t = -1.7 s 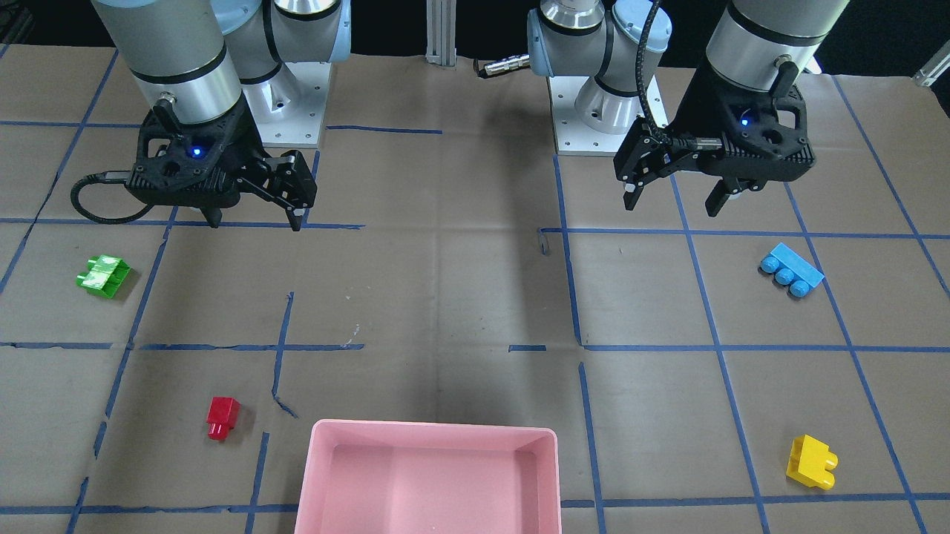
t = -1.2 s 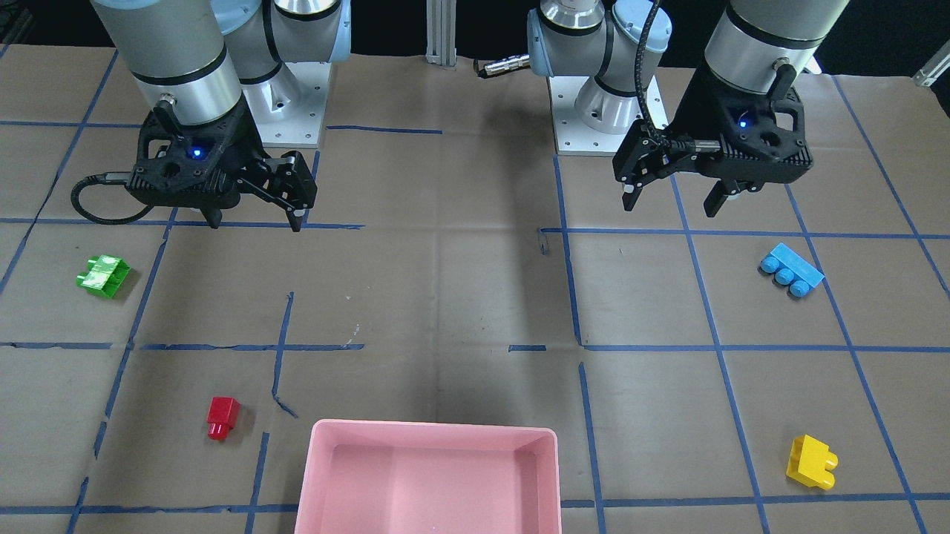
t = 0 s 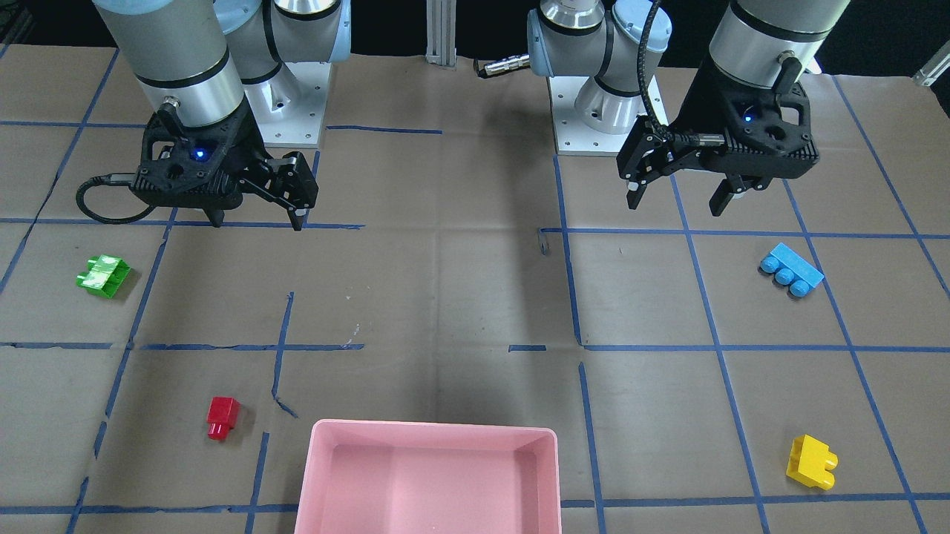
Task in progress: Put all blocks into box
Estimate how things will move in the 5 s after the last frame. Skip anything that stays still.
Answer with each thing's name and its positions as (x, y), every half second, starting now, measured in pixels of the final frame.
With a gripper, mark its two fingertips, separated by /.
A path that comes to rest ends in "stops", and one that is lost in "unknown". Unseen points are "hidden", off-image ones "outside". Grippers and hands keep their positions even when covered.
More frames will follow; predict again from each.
robot's left gripper: (707, 214)/(633, 207) (762, 240)/(686, 233) (826, 241)/(752, 236) (918, 210)/(856, 219) outside/(920, 195) (911, 166)/(893, 199) (875, 179)/(860, 212) (831, 208)/(816, 239) (820, 237)/(803, 267) (814, 252)/(798, 280) (806, 258)/(791, 286)
robot's right gripper: (298, 227)/(225, 223) (299, 227)/(227, 222) (294, 231)/(224, 226) (211, 222)/(138, 221) (118, 212)/(50, 209) (109, 261)/(53, 255) (116, 270)/(66, 263) (114, 271)/(63, 265) (115, 277)/(64, 270) (120, 277)/(69, 269) (126, 274)/(77, 267)

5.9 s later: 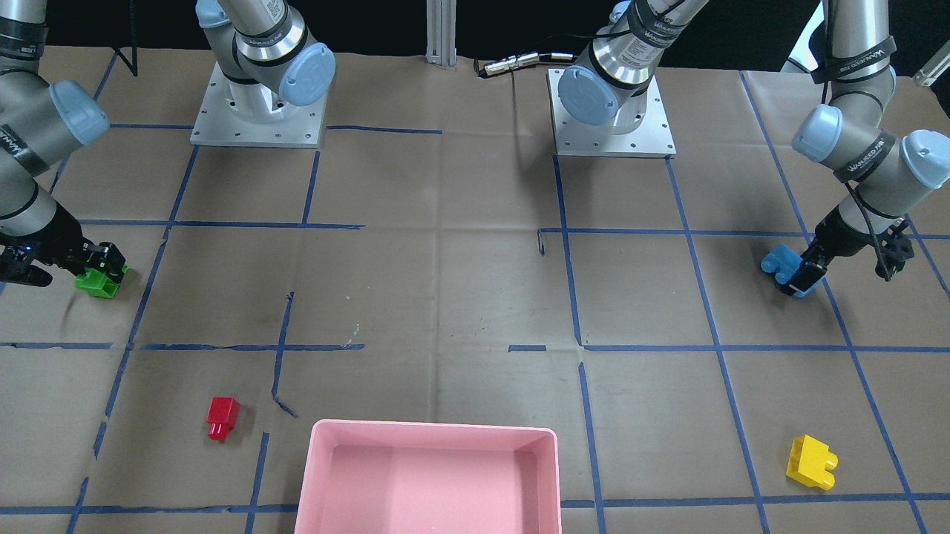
green block: (101, 277) (97, 277) (163, 314) (230, 351) (298, 387) (362, 429) (391, 454) (400, 470) (407, 481) stops
blue block: (791, 270) (791, 270) (811, 289) (831, 308) (851, 327) (760, 390) (668, 430) (579, 456) (504, 484) (467, 518) (465, 521)
robot's left gripper: (799, 265)/(784, 292) (800, 269)/(787, 292) (807, 277)/(797, 295) (854, 300)/(840, 318) (864, 340)/(838, 354) (762, 411)/(724, 416) (684, 477)/(641, 476) (616, 496)/(569, 498) (538, 486)/(493, 497) (539, 517)/outside (679, 502)/(608, 520)
robot's right gripper: (117, 277)/(84, 272) (90, 265)/(54, 261) (57, 262)/(14, 262) (146, 309)/(100, 315) (325, 375)/(281, 387) (405, 424)/(362, 438) (417, 459)/(357, 483) (398, 452)/(325, 479) (270, 390)/(188, 415) (211, 339)/(133, 358) (236, 347)/(169, 350)

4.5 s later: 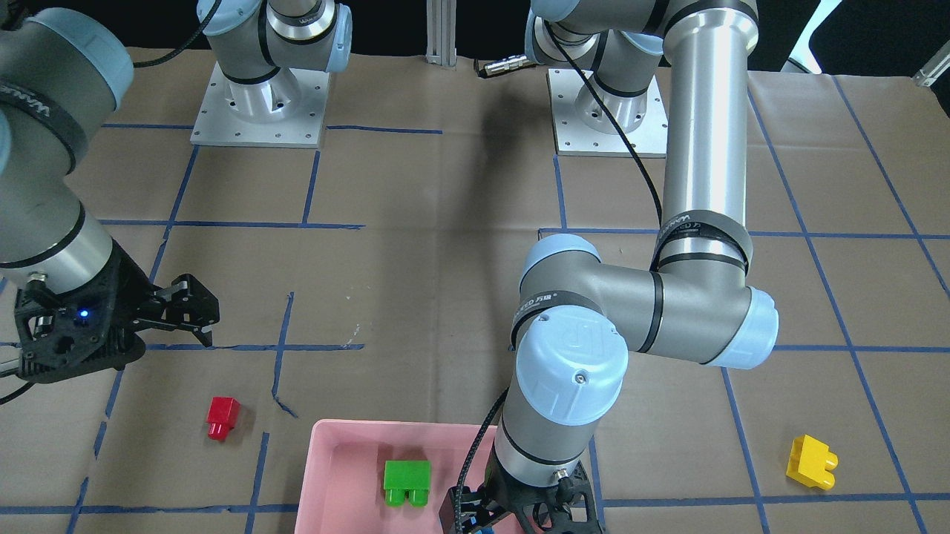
red block: (223, 417) (223, 417) (223, 417) (223, 417) (223, 417) (223, 417) (216, 420) (248, 413) (281, 405) (325, 422) (369, 439)
yellow block: (812, 461) hidden hidden (812, 461) (812, 461) (812, 461) (808, 461) (833, 464) (859, 467) (774, 473) (681, 480)
robot's left gripper: (542, 518)/outside (693, 499)/(622, 516) (853, 452)/(785, 457) (887, 445)/(827, 431) (848, 485)/(793, 456) (828, 481)/(778, 451) (822, 470)/(782, 447) (840, 461)/(804, 441) (873, 469)/(832, 450) (847, 466)/(805, 459) (732, 460)/(692, 469)
robot's right gripper: (213, 340)/(136, 357) (237, 348)/(171, 351) (247, 371)/(189, 368) (249, 396)/(192, 392) (251, 400)/(196, 396) (244, 401)/(212, 399) (213, 405)/(191, 403) (188, 377)/(163, 375) (299, 386)/(275, 386) (399, 431)/(375, 432) (423, 435)/(370, 439)

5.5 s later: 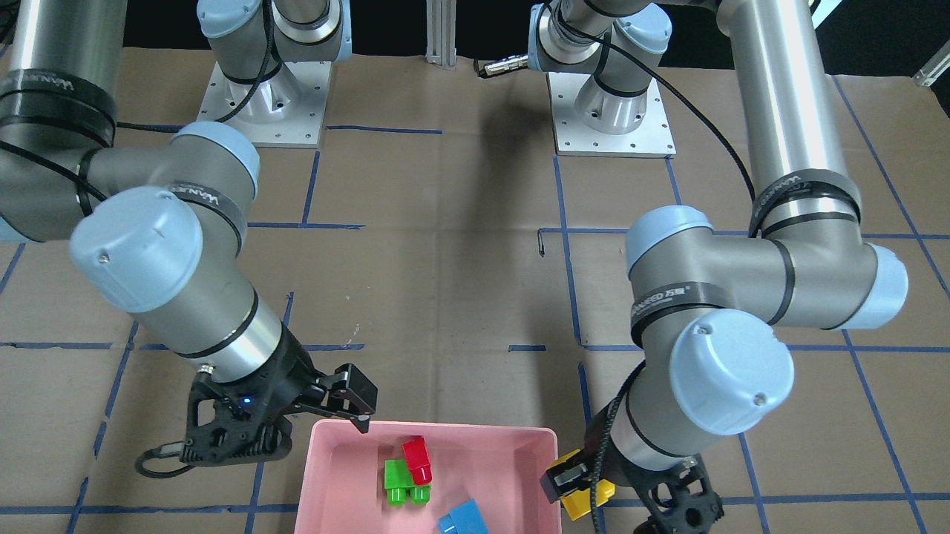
yellow block: (580, 487) (518, 504) hidden hidden hidden hidden hidden hidden hidden hidden hidden
robot's left gripper: (600, 469)/(561, 488) (511, 491)/(475, 514) (513, 517)/outside (608, 522)/outside (710, 444)/(637, 453) (700, 322)/(629, 326) (663, 245)/(592, 243) (666, 219)/(594, 213) (702, 219)/(630, 215) stops
robot's right gripper: (359, 419)/(289, 426) (279, 335)/(205, 343) (275, 264)/(205, 271) (283, 206)/(215, 214) (280, 173)/(207, 179) (274, 152)/(200, 152) (292, 155)/(220, 153) (299, 162)/(227, 159) (300, 172)/(229, 170) stops

